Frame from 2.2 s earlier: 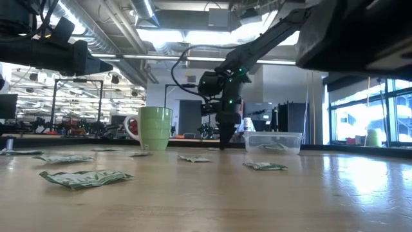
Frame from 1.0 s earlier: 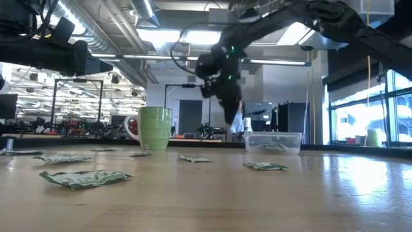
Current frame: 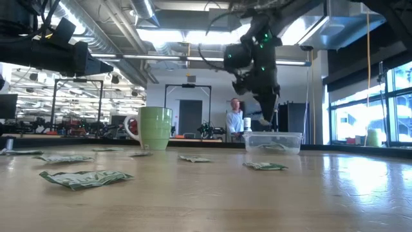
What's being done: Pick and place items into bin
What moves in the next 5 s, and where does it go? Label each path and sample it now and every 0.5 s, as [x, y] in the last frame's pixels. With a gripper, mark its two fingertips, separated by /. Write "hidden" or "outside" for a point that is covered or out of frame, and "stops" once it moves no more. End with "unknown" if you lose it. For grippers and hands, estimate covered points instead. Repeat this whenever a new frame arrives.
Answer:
green tea packet: [265, 122] [269, 133] [266, 142] [266, 142] [266, 142] [266, 142] [266, 142] hidden hidden [266, 142] [266, 142]
green tea packet: [265, 166] [265, 166] [265, 166] [265, 166] [265, 166] [265, 166] [267, 166] [270, 166] [275, 165] [287, 163] [276, 113]
robot's right gripper: [268, 123]/[268, 123] [276, 134]/[277, 134] [274, 132]/[275, 132] [249, 104]/[248, 106] [244, 125]/[242, 126] [252, 158]/[249, 157] [257, 167]/[254, 165] [263, 168]/[257, 165] [265, 168]/[261, 167] [267, 167]/[267, 167] [272, 91]/[272, 91]

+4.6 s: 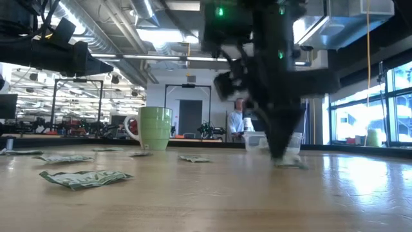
green tea packet: [289, 162] [272, 101] [270, 119] [272, 130] [275, 141] stops
green tea packet: [194, 159] [194, 159] [194, 159] [194, 159] [194, 159] [194, 159] [194, 159] [194, 159] [213, 137] [231, 115] [249, 101]
robot's right gripper: [276, 155]/[276, 154] [273, 90]/[273, 90] [269, 110]/[269, 110] [278, 132]/[278, 132] [282, 133]/[284, 131] [231, 112]/[232, 112] [204, 128]/[203, 127] [205, 159]/[204, 156] [213, 172]/[212, 170] [228, 140]/[228, 140] [261, 97]/[261, 97]

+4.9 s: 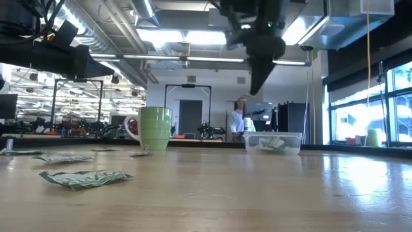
green tea packet: [247, 98] [260, 115] [274, 132] [285, 145] stops
green tea packet: [140, 154] [140, 154] [140, 154] [140, 154] [140, 154] [140, 154] [140, 154] [141, 147] [158, 117] [185, 63] [209, 14]
robot's left gripper: [112, 73]/[114, 73] [112, 73]/[114, 73] [112, 73]/[114, 72] [118, 37]/[117, 34] [136, 87]/[130, 86] [147, 127]/[141, 129] [144, 158]/[137, 160] [136, 161]/[134, 162] [150, 129]/[150, 129] outside outside
robot's right gripper: [254, 95]/[254, 95] [277, 129]/[277, 128] [283, 130]/[284, 128] [257, 68]/[260, 73] [267, 76]/[269, 82] [268, 77]/[270, 83] [268, 77]/[269, 83] [268, 77]/[269, 83] [266, 76]/[267, 81] [234, 31]/[230, 34] [216, 20]/[212, 23]

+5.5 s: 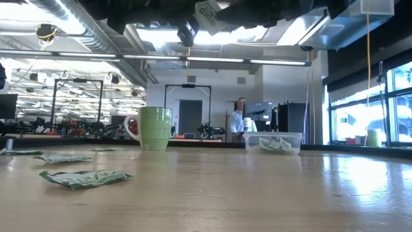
green tea packet: [210, 17] [225, 46] [244, 83] [264, 122] [271, 142] stops
green tea packet: [107, 150] [107, 150] [107, 150] [107, 150] [107, 150] [107, 150] [107, 150] [107, 150] [109, 149] [113, 146] [116, 139]
robot's left gripper: outside [193, 14]/[187, 6] [163, 70]/[159, 67] [159, 73]/[156, 69] [159, 73]/[156, 70] [141, 87]/[137, 85] [107, 123]/[106, 124] [99, 134]/[101, 135] [96, 143]/[98, 144] [94, 151]/[95, 152] [95, 150]/[95, 150]
robot's right gripper: [216, 18]/[216, 18] [226, 43]/[226, 43] [260, 100]/[260, 100] [270, 126]/[270, 126] [275, 134]/[275, 133] [270, 116]/[271, 116] [263, 86]/[264, 88] [260, 83]/[261, 85] stops

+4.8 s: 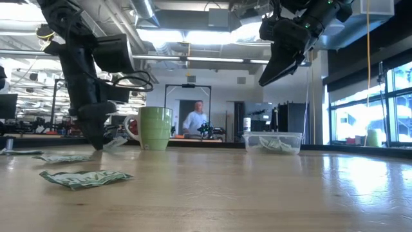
green tea packet: [113, 144] [118, 135] [167, 82] [190, 50] [193, 32] [194, 20] [194, 12] [203, 17] [202, 19] [224, 52] [248, 91]
robot's left gripper: [94, 152]/[94, 152] [107, 138]/[107, 138] [167, 96]/[167, 96] [186, 60]/[186, 60] [188, 44]/[188, 44] [190, 37]/[190, 37] [192, 27]/[192, 27] [201, 33]/[202, 33] [199, 30]/[200, 30] [191, 38]/[195, 40] [163, 66]/[161, 64]
robot's right gripper: [260, 84]/[261, 86] [259, 83]/[259, 84] [232, 61]/[232, 64] [214, 46]/[216, 51] [202, 16]/[205, 24] [198, 5]/[202, 12] [199, 2]/[202, 9] [199, 2]/[202, 8] [203, 13]/[204, 15] [205, 17]/[205, 17] [252, 99]/[252, 99]

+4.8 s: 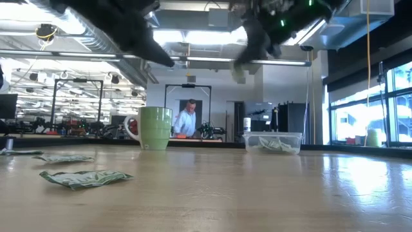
green tea packet: [238, 72] [263, 120] [268, 135] [269, 137] [270, 140] stops
green tea packet: [21, 152] [21, 152] [21, 152] [21, 152] [20, 151] [19, 151] [42, 140] [64, 129] [150, 69] [186, 32] [192, 23]
robot's left gripper: [172, 64]/[172, 64] [151, 73]/[147, 70] [131, 82]/[127, 78] [69, 115]/[67, 114] [12, 138]/[9, 138] [11, 153]/[8, 155] [6, 156]/[6, 156] [51, 134]/[51, 134] [156, 78]/[156, 78] [184, 34]/[184, 34] [189, 30]/[189, 30]
robot's right gripper: [234, 65]/[234, 65] [257, 115]/[257, 116] [263, 130]/[263, 130] [269, 124]/[273, 123] [267, 112]/[272, 112] [267, 112]/[272, 112] [267, 112]/[272, 112] [265, 98]/[271, 99] [234, 37]/[231, 45] [197, 15]/[200, 20] [193, 18]/[199, 22]

